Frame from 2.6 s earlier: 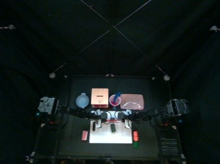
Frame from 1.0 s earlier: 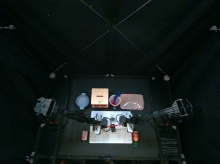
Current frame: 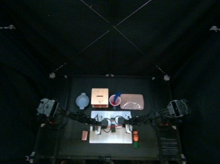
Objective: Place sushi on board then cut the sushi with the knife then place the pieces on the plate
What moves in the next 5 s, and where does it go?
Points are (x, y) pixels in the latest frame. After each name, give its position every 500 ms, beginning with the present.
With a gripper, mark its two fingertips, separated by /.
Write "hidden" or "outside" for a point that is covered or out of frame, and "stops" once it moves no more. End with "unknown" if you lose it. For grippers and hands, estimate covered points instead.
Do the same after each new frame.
red knife: (114, 126) (114, 126) (114, 125) (113, 125) (113, 127) (113, 128) (113, 128) (113, 128) (113, 129) stops
robot's right gripper: (122, 126)/(122, 125) (122, 125)/(122, 124) (122, 125)/(122, 124) (122, 125)/(122, 124) (123, 127)/(123, 126) (123, 127)/(123, 126) (123, 127)/(123, 126) (123, 128)/(123, 127) (123, 129)/(123, 128) (123, 131)/(123, 130) (123, 133)/(123, 132)

